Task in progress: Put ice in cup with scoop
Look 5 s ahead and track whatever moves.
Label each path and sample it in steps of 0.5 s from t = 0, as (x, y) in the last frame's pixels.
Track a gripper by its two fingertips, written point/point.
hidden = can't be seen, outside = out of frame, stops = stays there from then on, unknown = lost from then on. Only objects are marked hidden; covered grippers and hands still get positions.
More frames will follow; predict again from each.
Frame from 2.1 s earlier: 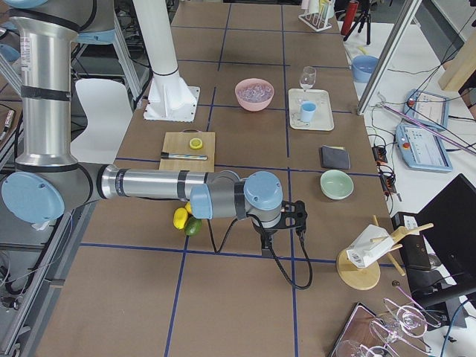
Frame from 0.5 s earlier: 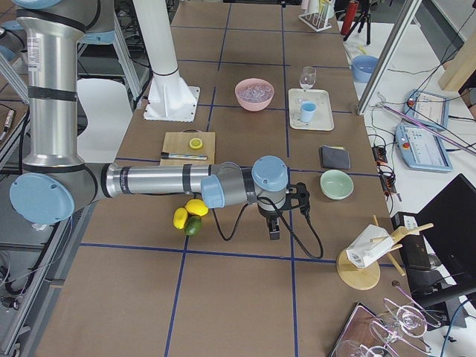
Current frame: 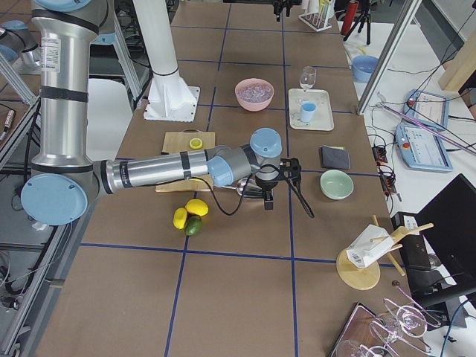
metal scoop: (249, 189) (249, 189) (249, 189) (249, 189) (249, 189) (249, 189) (249, 189) (250, 187) (253, 178) (256, 168) (260, 150)
robot's left gripper: (288, 18)/(279, 22) (285, 22)/(276, 26) (284, 24)/(274, 28) stops
robot's right gripper: (267, 185)/(269, 207) (252, 175)/(254, 196) (239, 167)/(238, 187) (231, 174)/(230, 192) (228, 180)/(227, 197) (225, 180)/(224, 193) (225, 182)/(224, 192) (225, 185)/(224, 191) (226, 182)/(226, 186) (235, 162)/(235, 167) (242, 143)/(243, 146)

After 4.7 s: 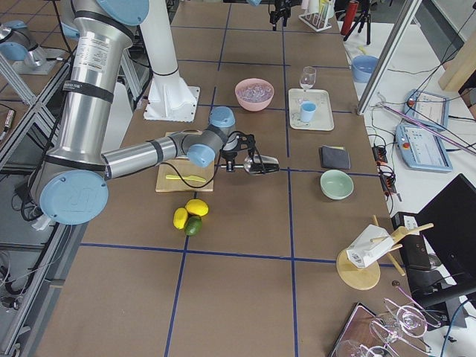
metal scoop: (257, 165) (262, 142) (266, 121) (266, 117) (266, 114) (266, 111) (266, 107) (265, 103) (264, 99) (262, 96) (259, 93)
robot's left gripper: (284, 28)/(275, 32) (285, 28)/(275, 32) (286, 37)/(274, 41) (279, 52)/(265, 55) (271, 64)/(256, 64) (263, 74)/(248, 73) (260, 80)/(245, 79) (260, 81)/(245, 81) (258, 83)/(242, 82) (257, 86)/(242, 84) (259, 87)/(244, 85)
robot's right gripper: (239, 154)/(239, 158) (242, 144)/(243, 147) (246, 131)/(249, 133) (252, 128)/(256, 129) (253, 124)/(258, 125) (254, 120)/(258, 121) (255, 119)/(259, 120) (257, 112)/(262, 113) (256, 106)/(261, 107) (255, 104)/(260, 105) (251, 101)/(256, 101)

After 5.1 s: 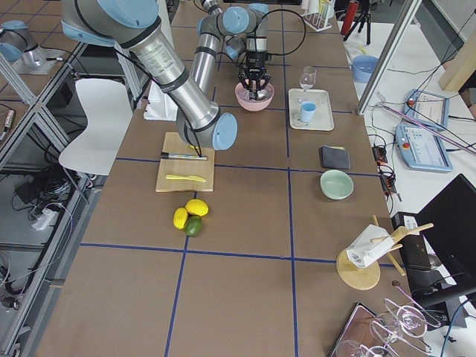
robot's right gripper: (251, 100)/(256, 100) (249, 96)/(254, 97) (248, 92)/(253, 93) (248, 94)/(253, 94) (247, 94)/(251, 94) (245, 96)/(250, 96) (246, 97)/(250, 97) (248, 101)/(252, 101) (249, 108)/(253, 108) (250, 110)/(254, 110) (251, 113)/(256, 112)

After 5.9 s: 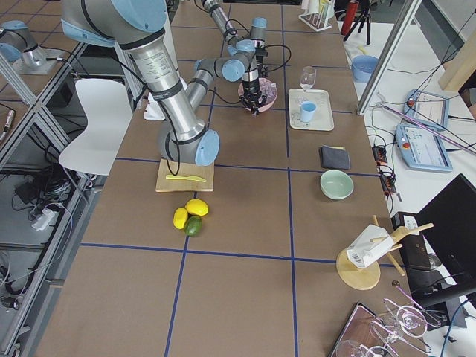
metal scoop: (257, 101) (257, 98) (257, 94) (263, 91) (274, 89) (285, 87) (290, 93) (295, 98) (299, 103) stops
robot's left gripper: (261, 86)/(246, 84) (261, 86)/(246, 84) (261, 86)/(246, 84) (263, 83)/(248, 81) (272, 72)/(257, 72) (284, 54)/(271, 57) (292, 32)/(281, 37) (296, 17)/(286, 23) (297, 9)/(289, 16) stops
robot's right gripper: (253, 115)/(257, 115) (254, 111)/(258, 111) (253, 107)/(257, 107) (254, 106)/(259, 106) (261, 102)/(265, 103) (269, 105)/(273, 107) (278, 107)/(281, 110) (284, 109)/(286, 112) (278, 111)/(281, 114) (275, 108)/(277, 111) (276, 107)/(278, 110)

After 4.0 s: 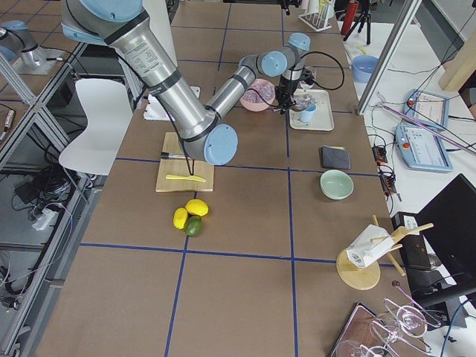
metal scoop: (299, 103) (298, 103) (297, 103) (296, 103) (296, 103) (295, 102) (293, 101) (293, 99) (293, 97) stops
robot's right gripper: (279, 111)/(281, 114) (275, 109)/(277, 112) (276, 107)/(278, 110) (276, 105)/(278, 108) (277, 103)/(279, 105) (275, 102)/(277, 105) (272, 99)/(274, 102) (270, 98)/(272, 100) (271, 95)/(272, 98) stops

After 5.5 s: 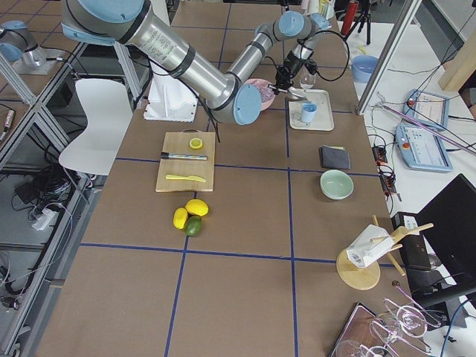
metal scoop: (293, 93) (290, 105) (286, 122) (279, 146) (268, 173) (260, 184) (256, 187) (255, 188) stops
robot's left gripper: (297, 6)/(288, 13) (292, 5)/(285, 12) outside/(282, 7) outside/(277, 7) outside/(277, 7) outside/(277, 8) outside/(277, 8) outside/(277, 8) outside/(278, 7) outside/(278, 6) outside
robot's right gripper: (273, 93)/(274, 96) (264, 106)/(265, 109) (262, 119)/(263, 123) (253, 150)/(254, 154) (240, 174)/(240, 178) (233, 184)/(233, 188) (231, 186)/(230, 190) (231, 181)/(231, 193) (246, 167)/(246, 184) (272, 156)/(275, 175) (282, 183)/(286, 205)

